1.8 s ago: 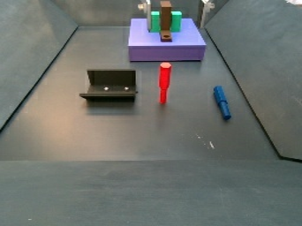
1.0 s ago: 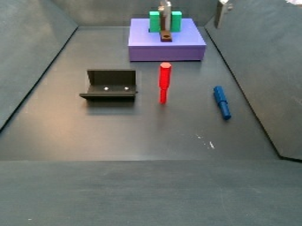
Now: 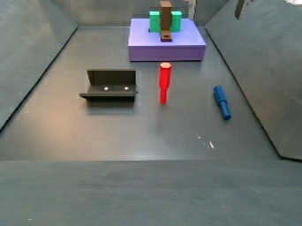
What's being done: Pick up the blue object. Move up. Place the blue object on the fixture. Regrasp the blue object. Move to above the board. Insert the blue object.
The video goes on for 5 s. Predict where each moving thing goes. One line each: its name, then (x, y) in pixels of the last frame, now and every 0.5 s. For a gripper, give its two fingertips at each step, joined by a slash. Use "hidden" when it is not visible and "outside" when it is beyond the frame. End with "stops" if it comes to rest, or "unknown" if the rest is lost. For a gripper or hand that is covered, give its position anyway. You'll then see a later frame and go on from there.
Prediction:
gripper: (190, 17)/(234, 17) (193, 17)/(236, 16) (190, 30)/(231, 29) (194, 54)/(231, 54) (193, 73)/(227, 72) (196, 88)/(229, 87) (200, 93)/(233, 93) (200, 95)/(232, 94) (210, 95)/(224, 96) stops

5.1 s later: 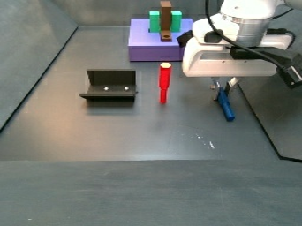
blue peg: (225, 103) (227, 94) (228, 85) (227, 72) (216, 43) (204, 24) (190, 24) (176, 31) (161, 39) (147, 46) (134, 52)
gripper: (211, 96)/(226, 96) (211, 89)/(226, 90) (216, 76)/(232, 77) (213, 68)/(230, 68) (205, 39)/(223, 40) (194, 10)/(214, 12) (181, 16)/(201, 18) (167, 20)/(187, 23) (152, 28)/(171, 31) (139, 35)/(157, 38) (125, 40)/(142, 43)

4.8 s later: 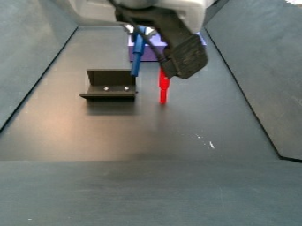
blue peg: (138, 50) (128, 54) (118, 59) (112, 69) (105, 75) (100, 75) (98, 74) (95, 73) stops
gripper: (131, 37)/(149, 40) (120, 43)/(136, 46) (110, 48)/(126, 50) (106, 58)/(121, 60) (98, 61)/(113, 63) (95, 62)/(110, 65) (91, 63)/(105, 65) (79, 61)/(113, 66) (66, 42)/(102, 46) (52, 25)/(92, 33) (49, 19)/(89, 35)

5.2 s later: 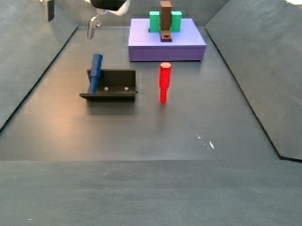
gripper: (48, 18)/(87, 35) (48, 13)/(84, 34) (51, 12)/(84, 34) (53, 19)/(86, 40) (55, 26)/(92, 38) (60, 39)/(97, 47) (70, 53)/(106, 59) (75, 58)/(111, 64) (74, 58)/(109, 64) (72, 66)/(107, 71) (80, 68)/(102, 72)

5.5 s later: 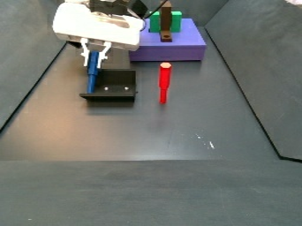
blue peg: (93, 72) (91, 62) (89, 52) (88, 47) hidden hidden hidden hidden hidden hidden (163, 4)
gripper: (84, 67)/(100, 69) (87, 68)/(102, 70) (86, 67)/(102, 70) (72, 15)/(91, 19) outside outside outside outside outside outside outside

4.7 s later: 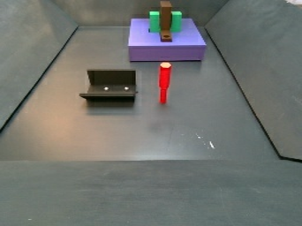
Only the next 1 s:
gripper: outside outside (157, 1)/(167, 1)

